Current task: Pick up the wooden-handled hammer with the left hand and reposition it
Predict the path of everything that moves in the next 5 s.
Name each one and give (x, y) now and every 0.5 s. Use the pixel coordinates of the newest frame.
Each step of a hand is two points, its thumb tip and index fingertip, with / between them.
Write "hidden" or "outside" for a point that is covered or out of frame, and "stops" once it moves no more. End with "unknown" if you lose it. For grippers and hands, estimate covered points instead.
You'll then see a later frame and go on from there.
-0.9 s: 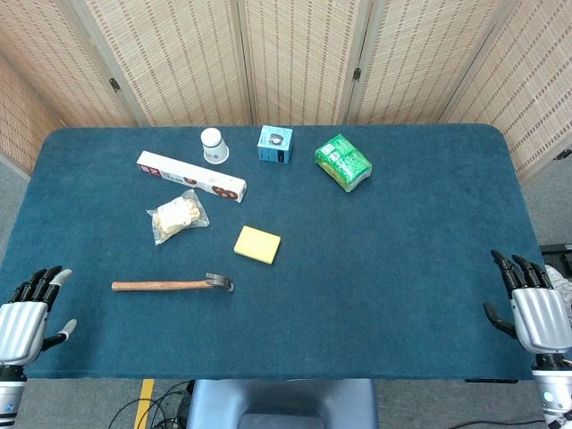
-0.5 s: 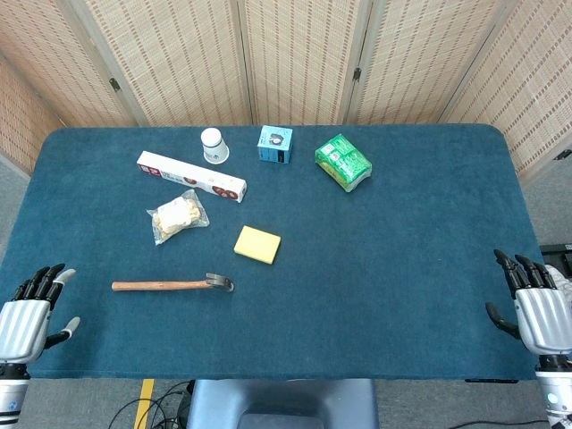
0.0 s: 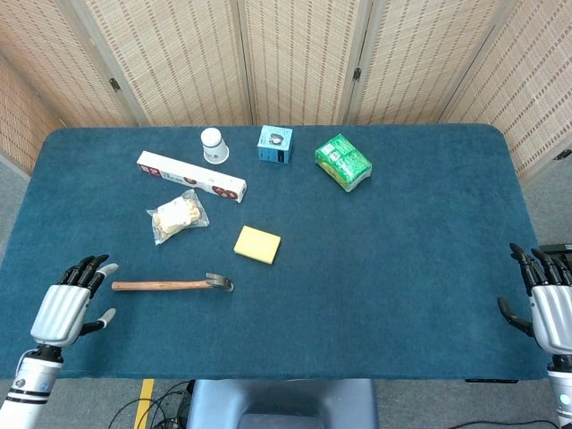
wooden-handled claw hammer: (173, 285) (173, 285) (173, 285) (173, 285) (173, 285) (173, 286) (169, 276) (173, 260) (197, 240) (198, 231) (196, 229)
left robot hand: (113, 310)/(116, 265) (166, 308)/(176, 265) (186, 306)/(196, 269) (192, 301)/(202, 272) (191, 297)/(200, 275) (191, 291)/(197, 277) (189, 282)/(195, 271) (194, 266)/(200, 254) (216, 248)/(225, 238) (220, 239)/(227, 230) (218, 235)/(224, 225)

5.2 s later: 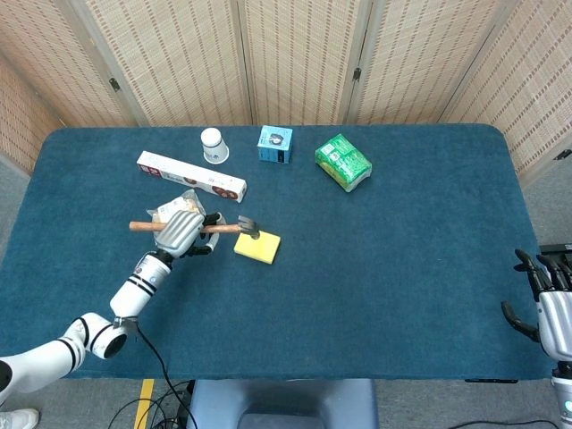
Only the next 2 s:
wooden-handled claw hammer: (195, 228) (197, 236) (183, 245) (183, 271) (186, 282)
left robot hand: (217, 234)/(223, 223) (219, 243)/(226, 233) (205, 253)/(213, 242) (194, 278)/(209, 248) (164, 281)/(172, 233)

